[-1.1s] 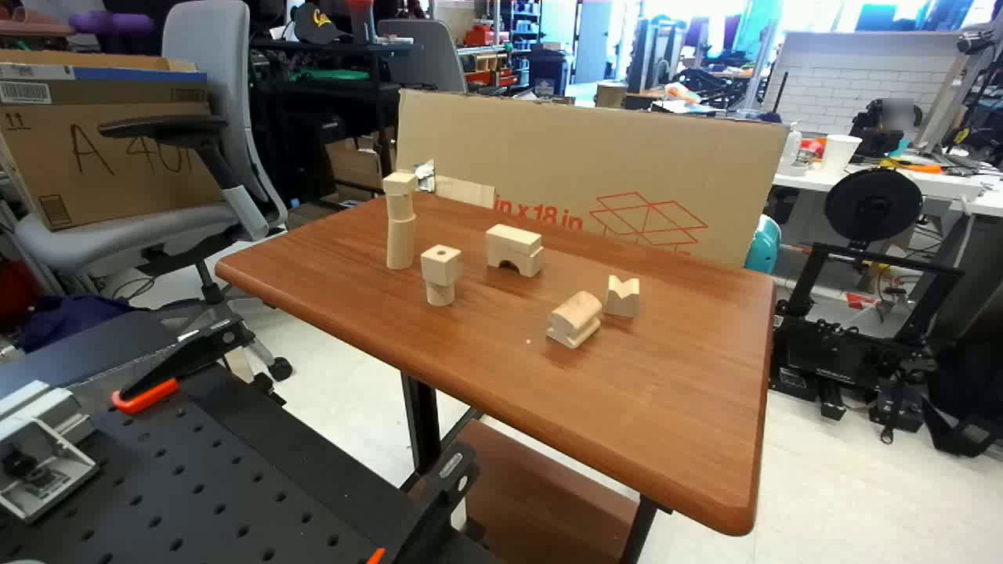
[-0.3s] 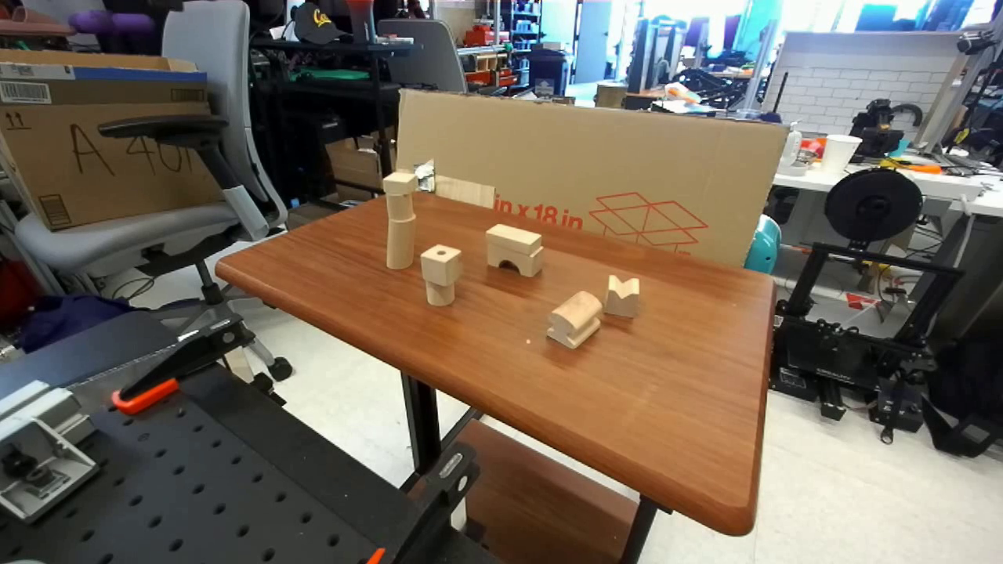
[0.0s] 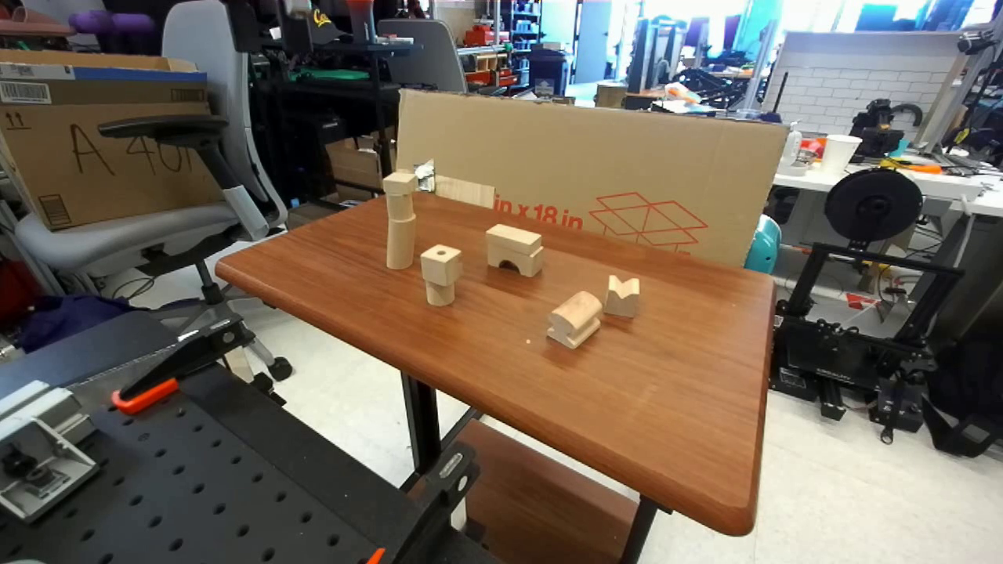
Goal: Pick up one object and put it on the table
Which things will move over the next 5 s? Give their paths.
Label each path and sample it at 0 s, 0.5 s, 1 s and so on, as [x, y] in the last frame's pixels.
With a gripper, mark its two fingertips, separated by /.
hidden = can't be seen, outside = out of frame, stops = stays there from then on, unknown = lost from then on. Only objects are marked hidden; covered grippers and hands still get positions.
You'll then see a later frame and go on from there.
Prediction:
small flat wooden block: [400, 183] [400, 183] [400, 183] [400, 183] [398, 183] [392, 182] [387, 171] [375, 157] hidden hidden hidden
gripper: [301, 52]/[255, 52] [364, 75]/[306, 71] [411, 112]/[345, 110] [428, 166]/[365, 161] [425, 178]/[365, 172] [406, 183]/[379, 181] [403, 171]/[382, 169] [389, 166]/[371, 164] [411, 209]/[397, 205] [411, 211]/[396, 208] [421, 166]/[387, 160]

